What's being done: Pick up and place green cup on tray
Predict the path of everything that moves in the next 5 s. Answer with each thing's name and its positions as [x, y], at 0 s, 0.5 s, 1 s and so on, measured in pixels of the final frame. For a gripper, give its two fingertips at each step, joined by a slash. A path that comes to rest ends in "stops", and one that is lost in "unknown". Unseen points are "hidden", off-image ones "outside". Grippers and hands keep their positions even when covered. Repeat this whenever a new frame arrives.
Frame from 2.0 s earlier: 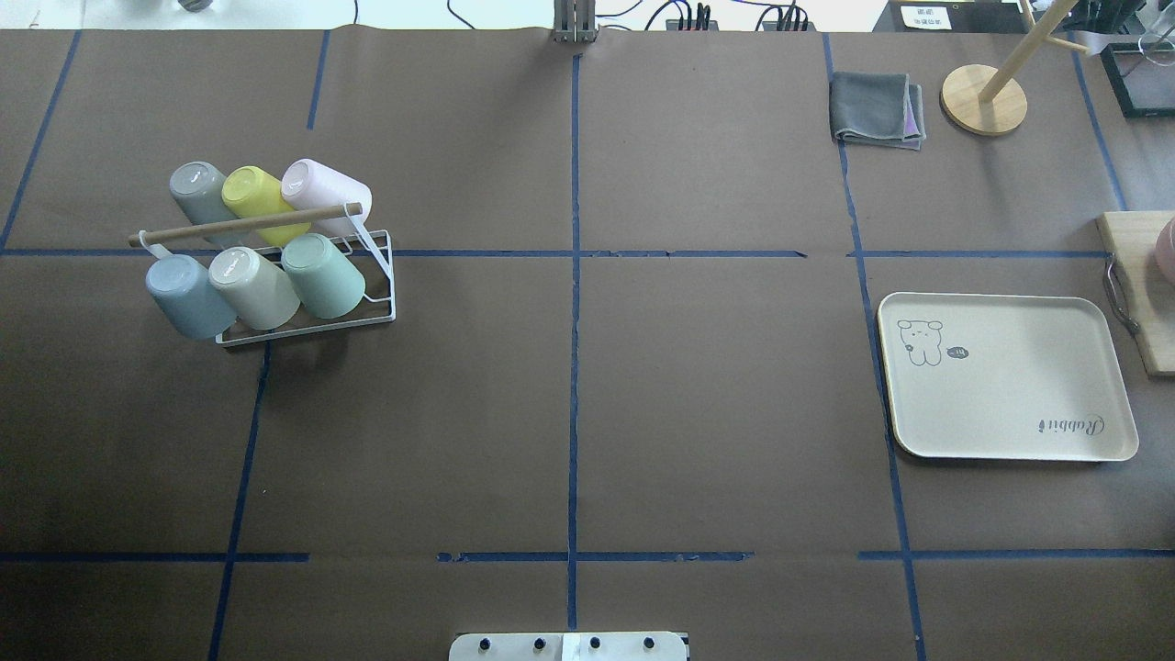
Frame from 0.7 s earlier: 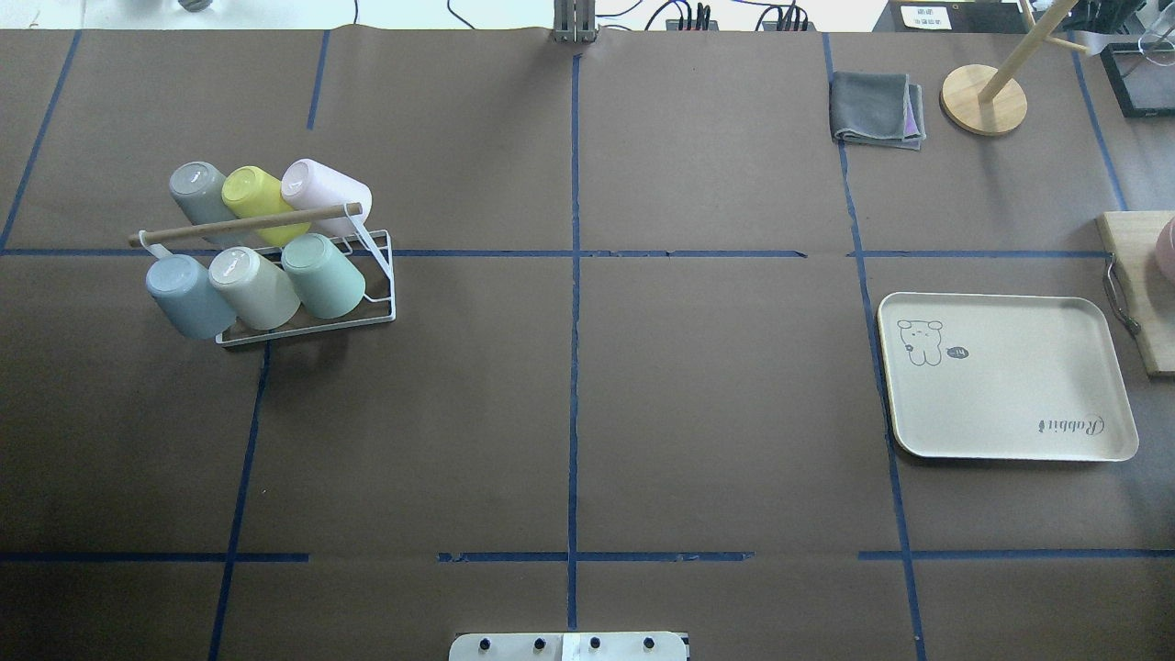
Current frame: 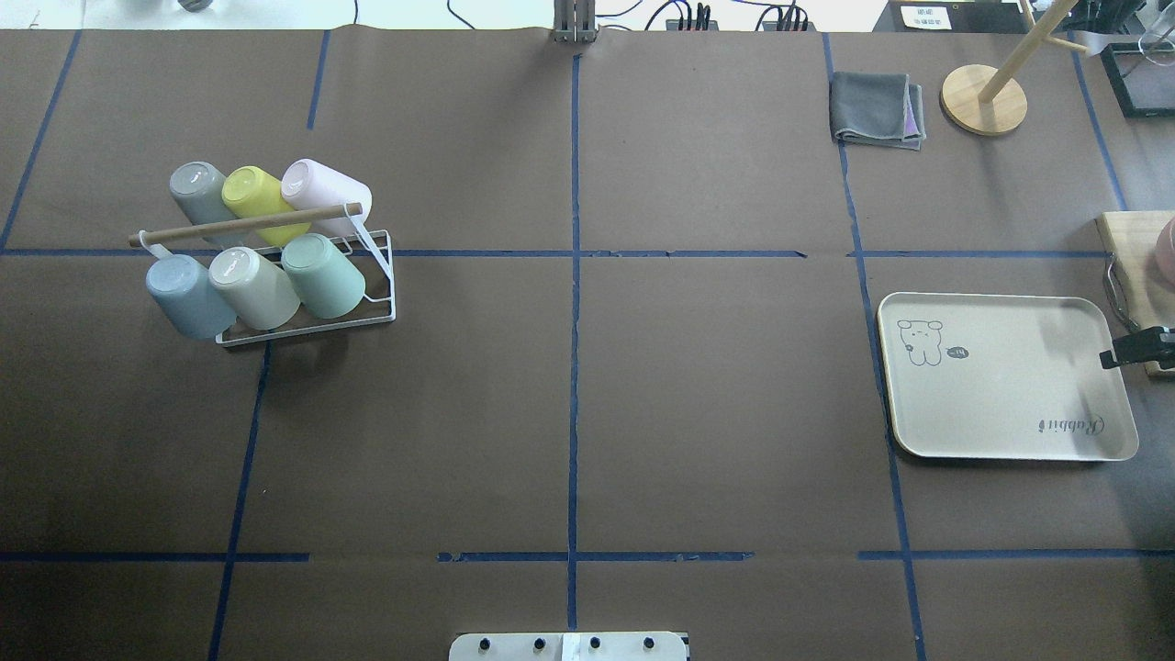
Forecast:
cream rabbit tray: [1006, 376] [1006, 376] [1006, 376] [1006, 376] [1005, 379] [1001, 387] [964, 380] [865, 318] [745, 312] [667, 328] [614, 357]
robot's right gripper: [1103, 365]/[1157, 365] [1102, 375]/[1144, 375] [1105, 380]/[1131, 379] [1103, 382]/[1126, 382] [1106, 383]/[1122, 383] [1106, 383]/[1108, 383] [1072, 369]/[1074, 369] [980, 326]/[983, 326] [835, 316]/[838, 317] [721, 349]/[723, 350] [684, 380]/[687, 380]

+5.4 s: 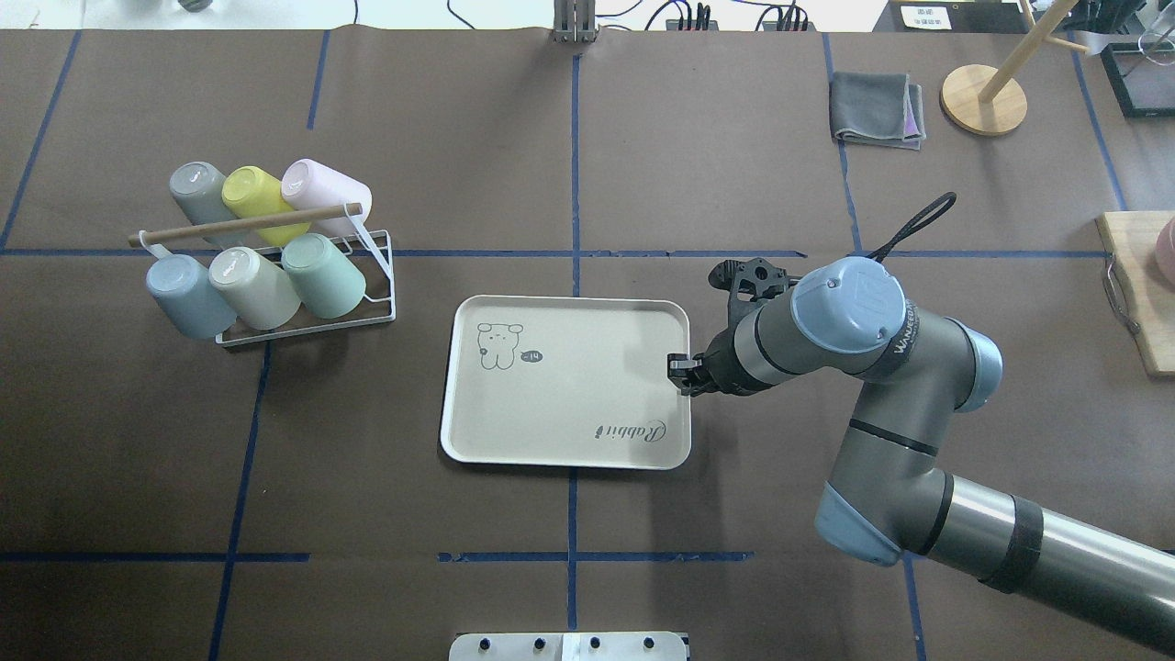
robot's left gripper: outside outside outside outside outside outside outside outside outside [30, 71]/[70, 142] [134, 112]/[162, 191]
robot's right gripper: [686, 387]/[690, 388] [681, 374]/[717, 378] [768, 291]/[835, 291] [985, 244]/[1051, 227] outside outside outside outside outside stops

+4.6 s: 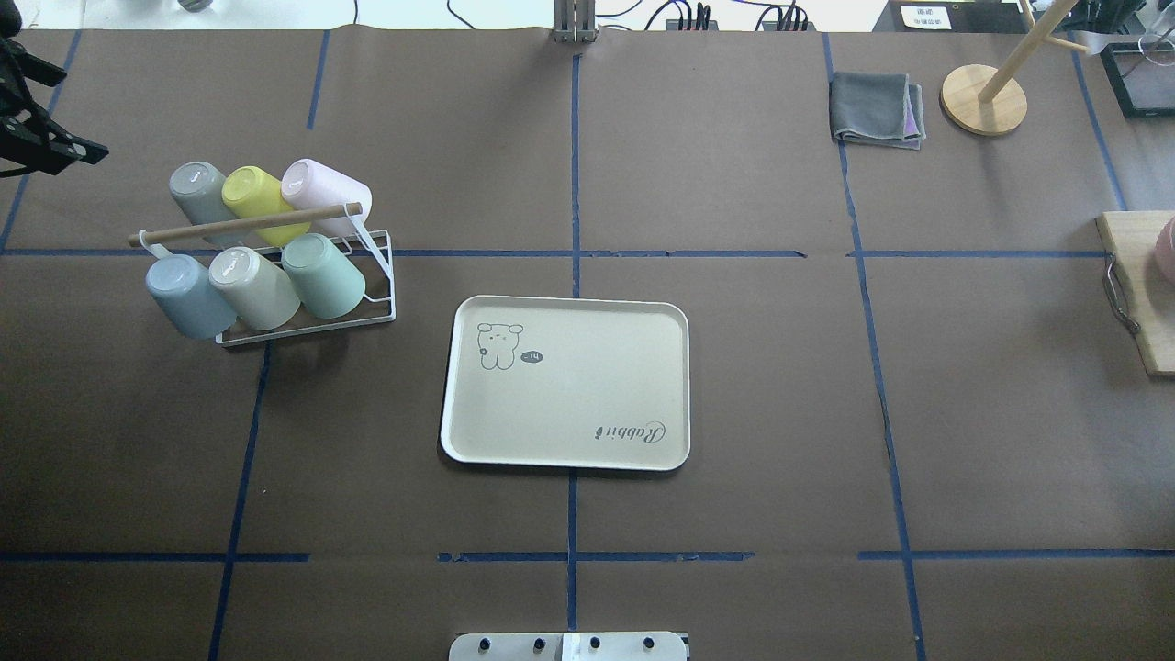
robot's left gripper: [60, 82]/[97, 154] [143, 113]/[168, 195] [187, 129]/[184, 219] [200, 131]/[158, 214] [267, 189]/[210, 257] [297, 210]/[236, 271] [316, 211]/[257, 267] [321, 221]/[263, 275] [328, 229]/[271, 282] [336, 234]/[281, 284] [341, 250]/[289, 299]

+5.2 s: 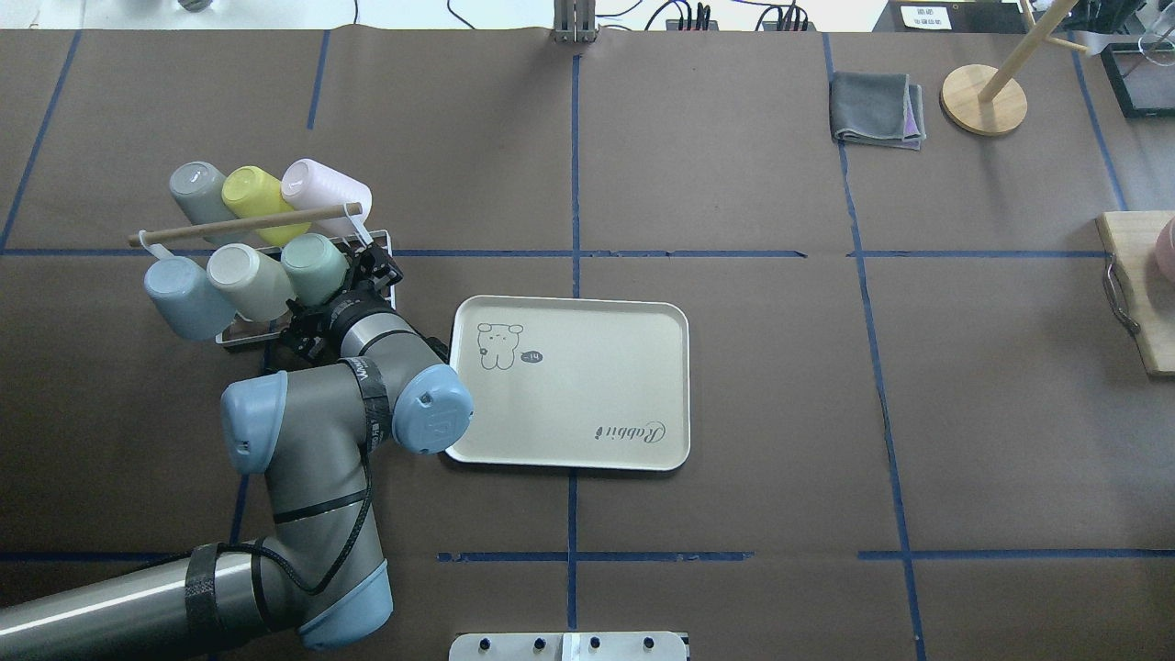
green cup: [319, 274] [319, 273] [316, 267] [288, 245] [259, 223] [235, 206] [242, 218] [275, 252] hidden hidden hidden
robot's left gripper: [344, 253]/[293, 302] [346, 255]/[298, 302] [340, 253]/[304, 288] [335, 240]/[299, 277] [303, 216]/[263, 255] [275, 195]/[232, 238] [286, 203]/[265, 259] [339, 229]/[356, 291] [406, 223]/[445, 279] [491, 213]/[537, 257] [522, 244]/[564, 284]

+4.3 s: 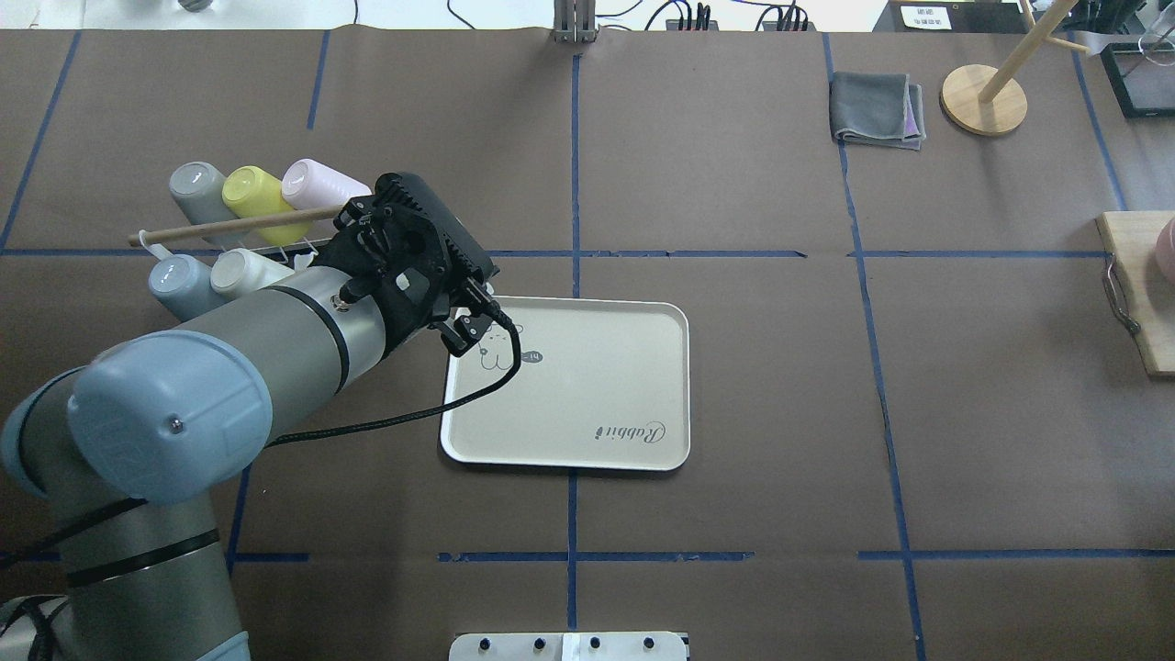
green cup: hidden hidden [527, 314] [539, 336] [554, 347] [567, 350] stops
robot's left gripper: [465, 215]/[510, 263] [514, 224]/[559, 265] [526, 274]/[565, 312] [537, 310]/[572, 346] [559, 321]/[593, 357] [568, 323]/[604, 357] [562, 321]/[604, 360] stops

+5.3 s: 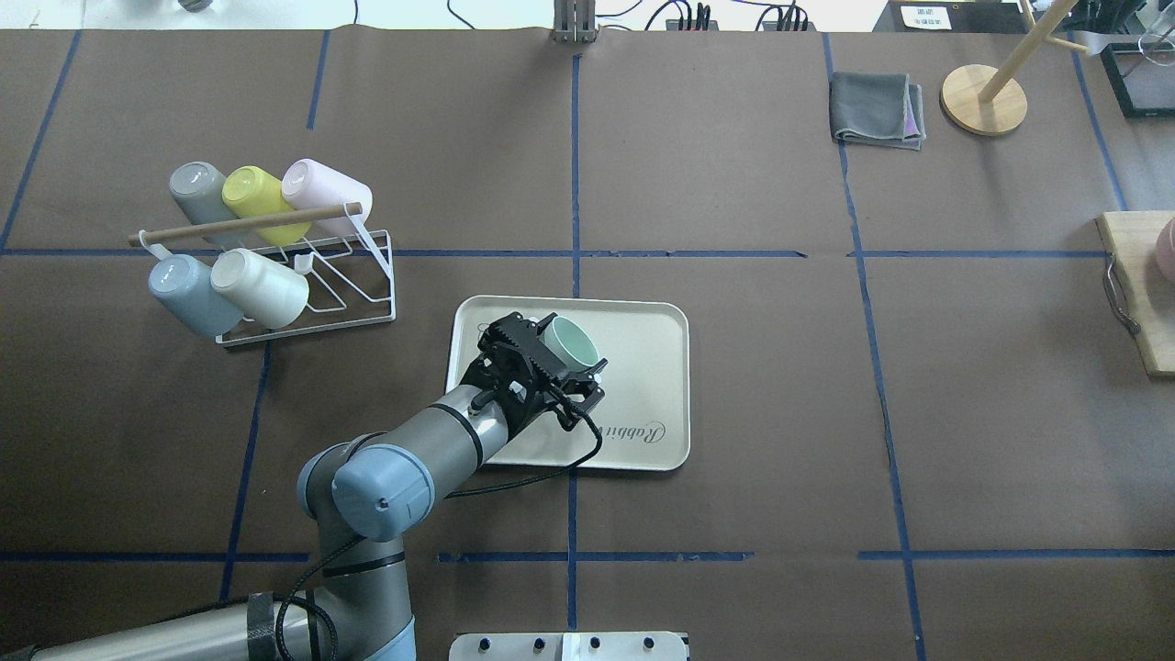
robot's left gripper: [556, 320]/[600, 361] [554, 317]/[601, 363] [556, 316]/[603, 361] [564, 303]/[613, 350] [551, 270]/[599, 319] [500, 220]/[543, 279] [400, 145]/[432, 224] [285, 86]/[318, 172] [50, 36]/[106, 105] outside outside

